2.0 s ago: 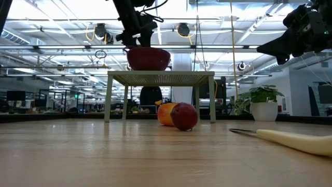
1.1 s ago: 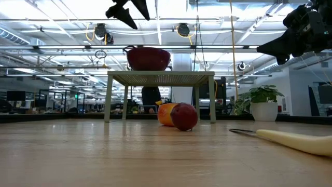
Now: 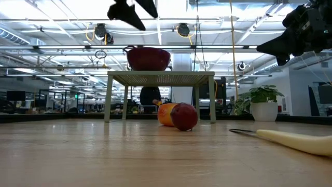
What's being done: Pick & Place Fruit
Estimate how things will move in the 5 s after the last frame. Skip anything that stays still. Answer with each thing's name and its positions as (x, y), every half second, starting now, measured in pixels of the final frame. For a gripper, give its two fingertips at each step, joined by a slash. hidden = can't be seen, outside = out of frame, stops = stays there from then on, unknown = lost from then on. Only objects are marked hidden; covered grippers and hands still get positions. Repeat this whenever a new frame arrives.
robot's left gripper: (146, 29)/(157, 16) (139, 40)/(147, 25) (115, 41)/(120, 26) (103, 40)/(105, 25) (90, 36)/(87, 19) (80, 33)/(73, 14) (79, 32)/(70, 14) (74, 35)/(62, 17) (66, 38)/(48, 20) stops
robot's right gripper: (257, 50)/(257, 50) (248, 42)/(248, 42) (232, 30)/(232, 30) (213, 17)/(213, 17) (190, 22)/(190, 22) (174, 38)/(173, 39) (176, 41)/(174, 48) (177, 62)/(174, 68) (185, 91)/(179, 93) (189, 107)/(179, 104) (189, 107)/(177, 103)

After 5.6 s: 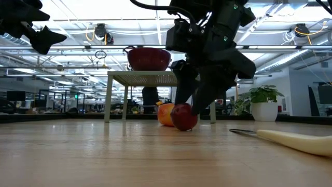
dark red pomegranate: (184, 116) (185, 117) (185, 117) (174, 93) (162, 63) (149, 33) (148, 23) (150, 19) (145, 27) (143, 37) (142, 40)
robot's left gripper: (66, 37)/(48, 17) (66, 37)/(49, 17) (66, 37)/(49, 17) (66, 37)/(49, 17) (66, 37)/(49, 17) (66, 37)/(49, 17) (66, 37)/(49, 18) (66, 38)/(49, 18) (67, 37)/(50, 17) (67, 38)/(50, 17) (68, 39)/(54, 20)
robot's right gripper: (191, 114)/(177, 108) (190, 120)/(176, 114) (187, 125)/(173, 118) (186, 124)/(176, 120) (176, 99)/(167, 98) (145, 40)/(147, 44) (143, 10)/(149, 14) (146, 9)/(150, 13) (138, 23)/(142, 24) (137, 37)/(141, 37) (137, 41)/(141, 42)

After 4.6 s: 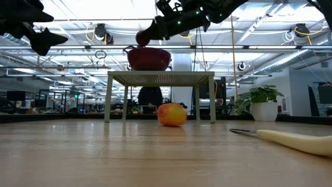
dark red pomegranate: (143, 38) (142, 41) (143, 43) (143, 44) (142, 48) (137, 51) stops
robot's right gripper: (137, 37)/(141, 37) (136, 39)/(140, 41) (137, 42)/(140, 43) (138, 43)/(141, 44) (138, 43)/(141, 45) (137, 43)/(142, 45) (135, 26)/(140, 29) (137, 10)/(143, 14) (142, 6)/(151, 13) (161, 18)/(168, 27) (159, 26)/(172, 41)

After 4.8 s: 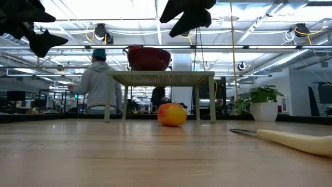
robot's right gripper: (162, 23)/(171, 35) (157, 30)/(173, 46) (149, 25)/(164, 42) (147, 35)/(163, 50) (160, 68)/(178, 80) (163, 87)/(182, 94) (165, 104)/(183, 108) (163, 107)/(181, 110) (159, 106)/(178, 111) (159, 106)/(177, 111) (156, 105)/(179, 111)

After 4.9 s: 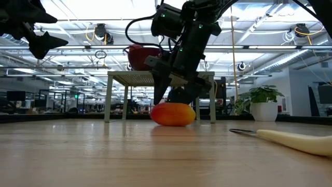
orange-red mango: (173, 114) (173, 114) (173, 114) (173, 114) (173, 114) (174, 114) (173, 109) (166, 59) (162, 17) (163, 11) (158, 15)
robot's left gripper: (68, 42)/(56, 21) (68, 42)/(56, 21) (68, 42)/(56, 20) (68, 42)/(56, 20) (68, 42)/(56, 20) (68, 42)/(56, 20) (68, 42)/(56, 20) (68, 42)/(57, 21) (71, 43)/(61, 25) (71, 42)/(61, 26) (73, 45)/(68, 30)
robot's right gripper: (156, 105)/(179, 111) (157, 106)/(178, 110) (160, 108)/(178, 110) (158, 112)/(175, 113) (165, 121)/(181, 119) (172, 123)/(183, 121) (172, 119)/(181, 117) (157, 66)/(167, 74) (157, 16)/(166, 27) (157, 7)/(165, 18) (154, 16)/(161, 27)

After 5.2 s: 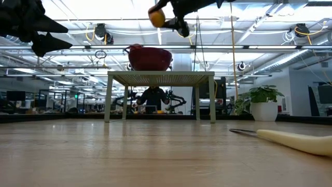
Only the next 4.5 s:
orange-red mango: (157, 17) (151, 32) (152, 36) (151, 35) (151, 35) (151, 36) (151, 38) (151, 41) stops
robot's right gripper: (150, 15)/(156, 28) (144, 28)/(151, 39) (145, 34)/(153, 44) (144, 35)/(153, 43) (143, 35)/(151, 42) (143, 35)/(152, 43) (144, 38)/(154, 46) (144, 37)/(154, 45) stops

